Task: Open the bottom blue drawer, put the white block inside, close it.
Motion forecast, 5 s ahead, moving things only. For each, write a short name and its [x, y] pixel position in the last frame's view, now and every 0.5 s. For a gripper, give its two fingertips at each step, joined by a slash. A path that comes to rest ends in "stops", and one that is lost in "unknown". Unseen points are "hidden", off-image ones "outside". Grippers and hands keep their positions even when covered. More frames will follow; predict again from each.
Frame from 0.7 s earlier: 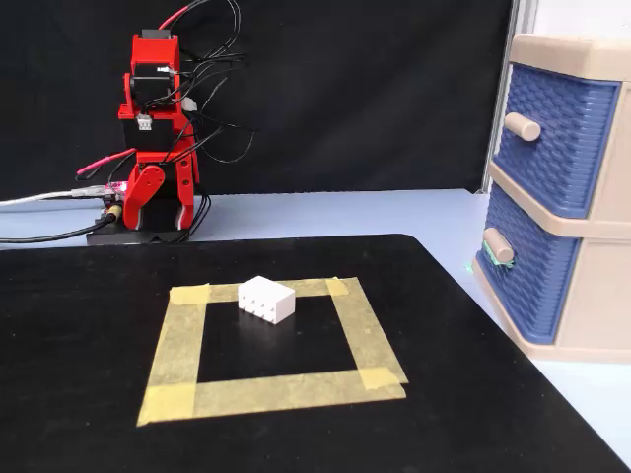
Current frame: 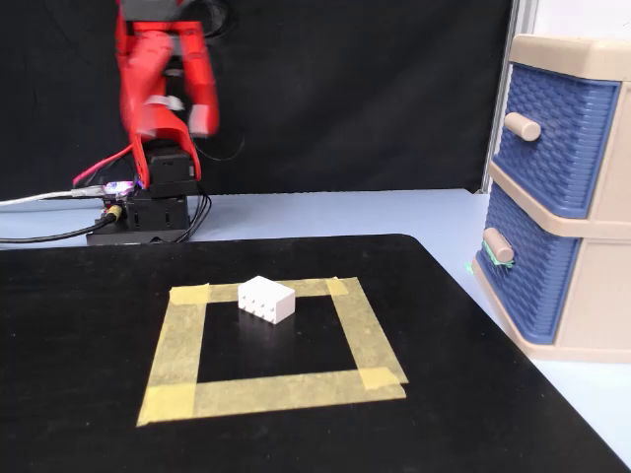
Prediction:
white block: [266, 300] [266, 300] [266, 300] [266, 300] [266, 300] [266, 300] [266, 300] [287, 277] [340, 220] [393, 163] hidden
blue drawer with green-marked handle: [601, 258] [591, 258] [581, 257] [571, 256] [508, 254] [470, 252] stops
red robot gripper: [144, 137]/[201, 134] [255, 180]/[297, 168] [366, 223]/[392, 203] [477, 266]/[488, 237] [368, 257]/[388, 222] [290, 256]/[317, 223] [257, 269]/[293, 249] [260, 260]/[301, 246] [317, 221]/[359, 201] [374, 181]/[417, 156] [398, 185]/[446, 162]

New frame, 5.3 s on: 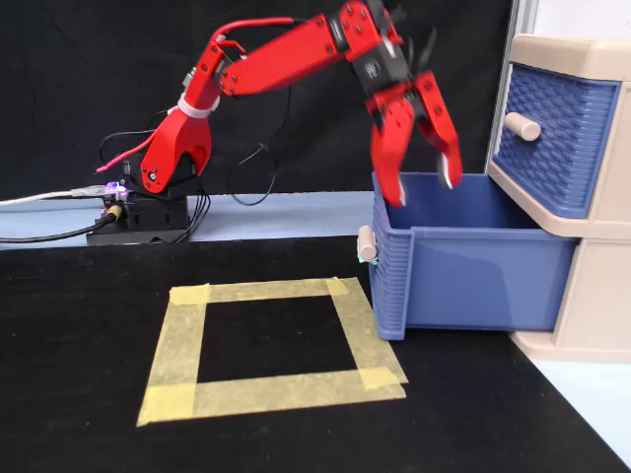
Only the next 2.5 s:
blue drawer with green-marked handle: [470, 252] [470, 252] [565, 256] [601, 258] stops
red robot gripper: [399, 205]/[453, 186] [277, 188]/[330, 189] [426, 262]/[481, 244] [414, 254]/[470, 236] [216, 199]/[276, 200] [127, 219]/[179, 217]

